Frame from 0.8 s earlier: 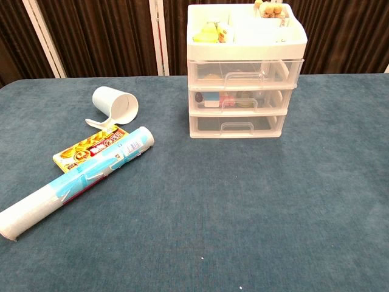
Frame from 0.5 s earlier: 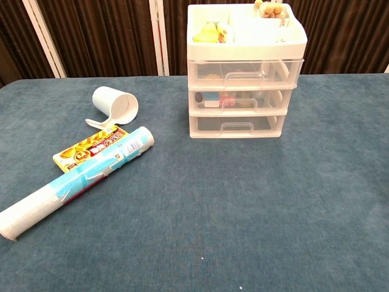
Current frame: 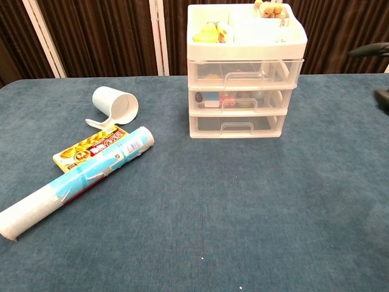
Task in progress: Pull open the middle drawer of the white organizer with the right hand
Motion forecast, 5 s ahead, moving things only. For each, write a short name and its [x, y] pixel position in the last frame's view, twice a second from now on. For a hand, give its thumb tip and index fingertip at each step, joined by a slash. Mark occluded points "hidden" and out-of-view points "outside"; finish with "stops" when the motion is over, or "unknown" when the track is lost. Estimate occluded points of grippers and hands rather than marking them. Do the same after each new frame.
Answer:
white drawer organizer: [243, 72] [243, 72] [243, 72] [243, 72] [239, 73] [234, 75] [231, 78] stops
clear plastic drawer: [244, 74] [244, 74] [244, 74] [244, 73] [239, 74] [233, 77] [229, 82] [229, 83] [229, 83] [229, 83] [228, 86]
right robot hand: [376, 92]/[350, 54] [265, 97]/[256, 80] [248, 95]/[245, 83] [231, 90]/[234, 83] [220, 84]/[227, 79] [213, 84]/[223, 82] [209, 96]/[218, 92] [221, 114]/[217, 101] [242, 103]/[233, 84] [260, 91]/[245, 72] [259, 89]/[242, 87]

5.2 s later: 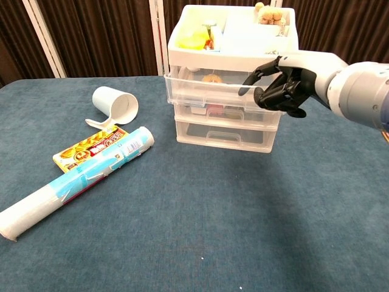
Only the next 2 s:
clear plastic drawer: [228, 88] [225, 91] [226, 97] [226, 103] [227, 105]
right robot hand: [258, 90]/[240, 94] [257, 92]/[238, 95] [266, 102]/[244, 106] [271, 109]/[249, 108] [266, 114]/[252, 81]

